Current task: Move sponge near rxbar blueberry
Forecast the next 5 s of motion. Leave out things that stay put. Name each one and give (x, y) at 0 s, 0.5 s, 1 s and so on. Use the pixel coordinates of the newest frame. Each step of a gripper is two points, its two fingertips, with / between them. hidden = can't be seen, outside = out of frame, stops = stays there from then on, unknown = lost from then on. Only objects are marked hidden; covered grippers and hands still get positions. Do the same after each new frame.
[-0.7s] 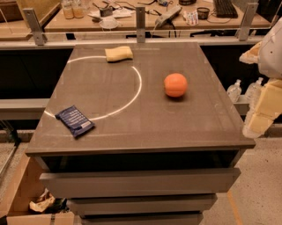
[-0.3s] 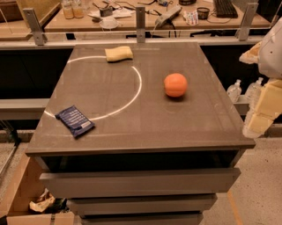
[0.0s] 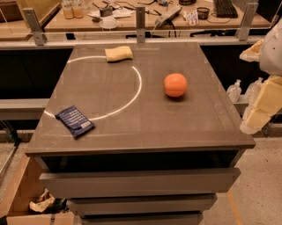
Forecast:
robot gripper: (246, 129)/(241, 57) (235, 103)/(243, 41) (213, 77)/(231, 24) (209, 76)/(232, 24) (193, 64)/(223, 21) (171, 49)/(207, 15) (149, 45)/(182, 15) (137, 51)/(166, 22) (130, 53)/(159, 25) (126, 54)/(155, 28) (122, 59)/(149, 34)

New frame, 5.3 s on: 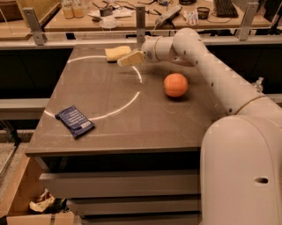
yellow sponge: (119, 54) (116, 55) (113, 55) (111, 53) (111, 47) (108, 61) (106, 69) (100, 74) (92, 88) (82, 98) (81, 97)
robot gripper: (119, 63)/(145, 38) (119, 62)/(136, 44) (118, 60)/(128, 49) (118, 57)/(122, 50) (120, 51)/(123, 43) (118, 62)/(120, 55) (115, 69)/(117, 62) (111, 74)/(113, 67) (103, 88)/(104, 80) (94, 99)/(96, 90) (93, 98)/(95, 89)

